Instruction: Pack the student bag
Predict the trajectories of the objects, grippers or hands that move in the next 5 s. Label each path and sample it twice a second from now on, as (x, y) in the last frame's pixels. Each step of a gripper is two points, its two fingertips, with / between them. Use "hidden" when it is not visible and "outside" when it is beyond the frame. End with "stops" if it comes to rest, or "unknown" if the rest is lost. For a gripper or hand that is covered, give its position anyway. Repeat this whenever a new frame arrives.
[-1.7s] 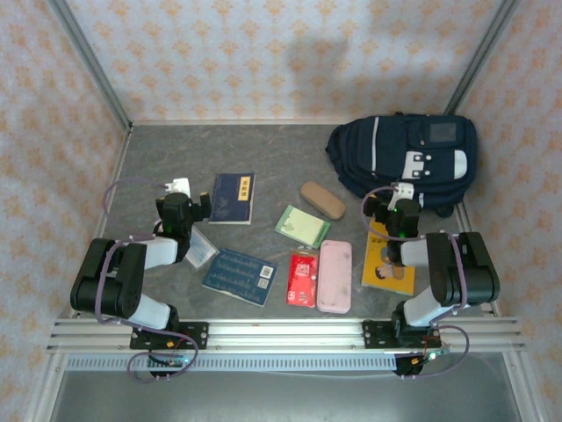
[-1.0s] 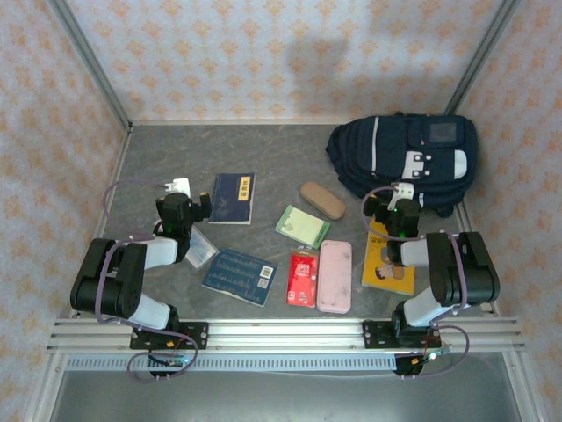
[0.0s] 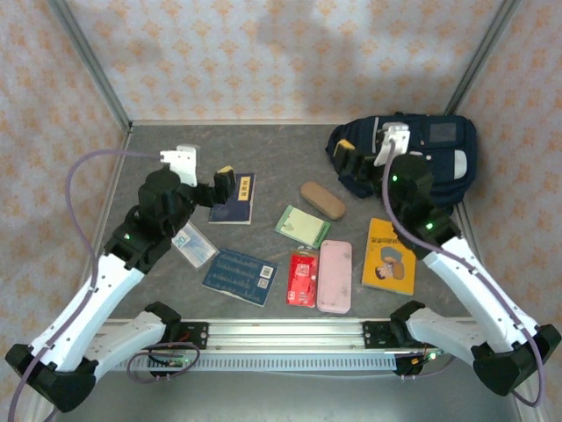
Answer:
navy backpack: (402, 161) (402, 161) (402, 161) (401, 158) (400, 154) (400, 151) (398, 159) (371, 142) (337, 138) (324, 153) (322, 168)
tan glasses case: (322, 200) (322, 200) (322, 200) (322, 200) (322, 200) (322, 200) (322, 200) (320, 200) (312, 209) (311, 217) (316, 221)
red stationery pack: (302, 278) (302, 278) (302, 278) (302, 278) (302, 278) (302, 278) (302, 278) (302, 278) (299, 286) (298, 292) (298, 292)
robot's left gripper: (190, 164)/(227, 168) (201, 193)/(234, 186) (212, 203)/(243, 197) (218, 204)/(246, 198) (219, 203)/(247, 198) (219, 203)/(246, 198) (227, 205)/(251, 203) (226, 205)/(251, 203) (225, 204)/(250, 203) (231, 207)/(256, 207) (239, 213)/(259, 215)
robot's right gripper: (344, 143)/(382, 141) (349, 149)/(381, 156) (369, 145)/(387, 152) (362, 151)/(366, 153) (368, 144)/(368, 144) (374, 123)/(374, 123) (363, 136)/(363, 136) (378, 93)/(378, 93) (349, 102)/(349, 102) (309, 118)/(309, 118) (291, 150)/(291, 150)

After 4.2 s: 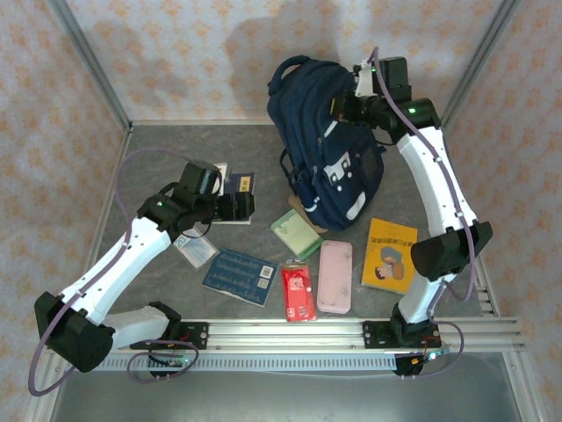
navy backpack: (326, 143) (323, 159) (321, 174) (320, 184) stops
tan glasses case: (308, 215) (313, 219) (318, 223) stops
robot's left gripper: (226, 205)/(251, 203) (231, 207)/(255, 207) (238, 211)/(258, 213) (239, 212)/(259, 214) (240, 214)/(260, 216) (288, 254)/(293, 256) (302, 278)/(304, 279) (287, 241)/(293, 245) (270, 221)/(280, 224) (281, 224)/(292, 230) (294, 219)/(305, 226)
robot's right gripper: (334, 108)/(334, 108) (293, 137)/(293, 137) (290, 157)/(292, 156) (296, 171)/(316, 172) (281, 178)/(290, 180) (287, 176)/(287, 176) (288, 171)/(288, 171) (289, 170)/(289, 170) (296, 153)/(296, 153) stops

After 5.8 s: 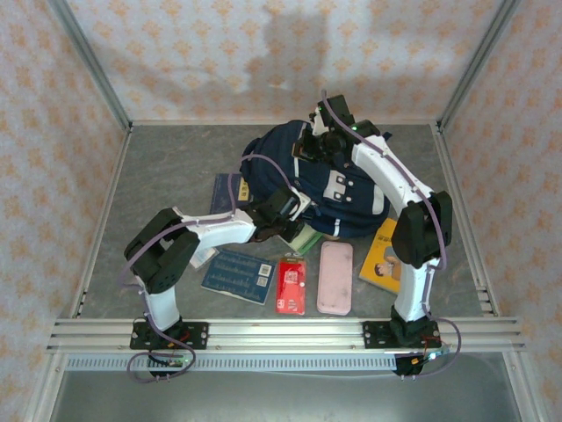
robot's left gripper: (292, 220)/(298, 225) (290, 223)/(290, 223) (283, 220)/(286, 221) (276, 222)/(288, 234) (289, 220)/(301, 232) (296, 218)/(300, 221) (289, 214)/(289, 214) (272, 206)/(273, 207) (271, 208)/(271, 208) (276, 210)/(276, 210) (279, 214)/(279, 214)
robot's right gripper: (294, 154)/(294, 154) (294, 156)/(294, 156) (296, 156)/(296, 156) (297, 157)/(297, 157) (295, 157)/(295, 157) (295, 157)/(295, 157) (297, 158)/(297, 158) (299, 162)/(299, 162) (318, 159)/(330, 163) (338, 217)/(351, 236) (348, 218)/(349, 222)

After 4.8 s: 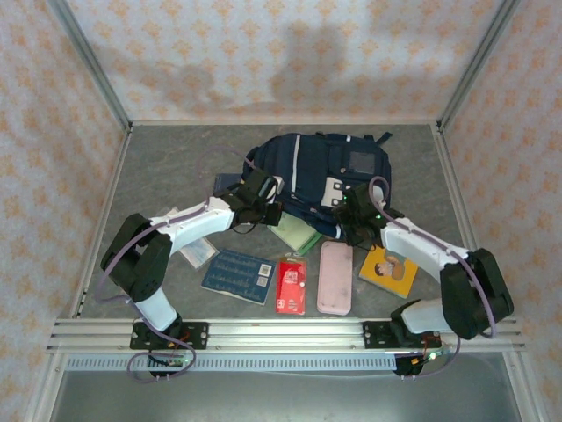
navy backpack: (319, 183) (319, 173) (321, 170) (325, 171) (329, 172) (334, 173) (338, 173) (325, 169) (319, 170) stops
tan glasses case: (321, 225) (322, 222) (321, 222) (322, 222) (323, 222) (325, 223) (331, 225) stops
green notebook: (296, 232) (296, 232) (296, 232) (296, 232) (296, 232) (297, 233) (302, 235) (307, 236) stops
robot's left gripper: (278, 213)/(278, 213) (282, 218)/(282, 218) (282, 212)/(282, 212) (285, 196)/(285, 196) (304, 213)/(304, 213) (299, 217)/(299, 217) (289, 214)/(289, 214) (286, 215)/(286, 215) (297, 221)/(297, 221) stops
robot's right gripper: (338, 215)/(346, 231) (364, 212)/(364, 212) (374, 197)/(375, 198) (349, 176)/(357, 194) (323, 194)/(327, 214) (332, 208)/(332, 208) (344, 207)/(344, 207) (343, 195)/(344, 196) (349, 186)/(357, 196) (318, 198)/(327, 213) (316, 206)/(323, 222)

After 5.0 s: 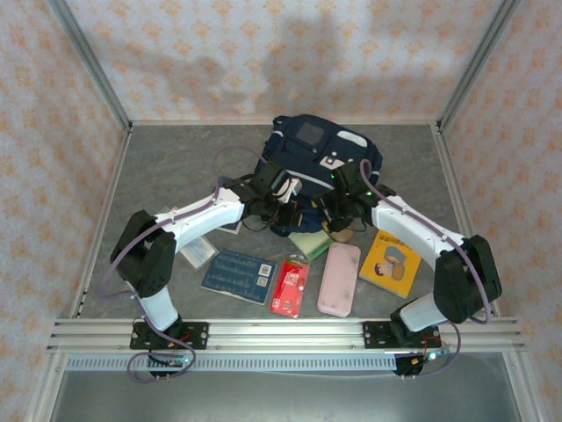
tan glasses case: (334, 226) (334, 226) (335, 225) (340, 225) (346, 227) stops
robot's left gripper: (298, 221)/(298, 221) (296, 221)/(296, 221) (284, 211)/(284, 211) (286, 212)/(286, 212) (303, 217)/(303, 217) (314, 217)/(314, 217) (307, 215)/(307, 215) (288, 203)/(288, 203) (279, 196)/(279, 196) (277, 187)/(277, 187) (273, 184)/(273, 184)
robot's right gripper: (316, 206)/(323, 222) (318, 213)/(318, 213) (329, 207)/(329, 207) (336, 198)/(342, 203) (346, 190)/(353, 205) (326, 204)/(332, 217) (328, 210)/(328, 210) (334, 205)/(334, 205) (337, 202)/(337, 202) (336, 198)/(336, 198) (336, 195)/(336, 195)

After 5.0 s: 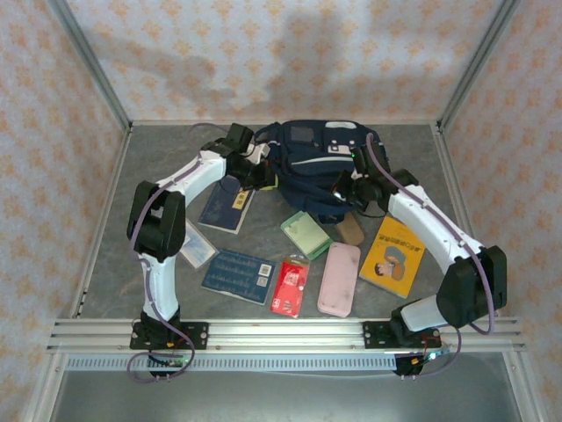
pink pencil case: (339, 280) (339, 280) (339, 280) (339, 280) (339, 280) (339, 280) (339, 280) (339, 280) (335, 264) (323, 236) (310, 229)
robot's left gripper: (273, 184)/(273, 184) (267, 179)/(271, 177) (223, 155)/(232, 148) (229, 169)/(242, 162) (257, 223)/(271, 222) (255, 229)/(269, 228) (253, 227)/(267, 226) (253, 226)/(267, 225) (253, 225)/(267, 224) (266, 198)/(285, 195) (289, 202)/(301, 198)
robot's right gripper: (336, 194)/(336, 194) (337, 189)/(337, 189) (342, 185)/(342, 185) (321, 191)/(335, 193) (340, 225)/(370, 233) (327, 266)/(359, 276) (327, 273)/(357, 284) (324, 277)/(355, 287) (324, 268)/(353, 273) (310, 243)/(337, 231) (299, 241)/(323, 225)

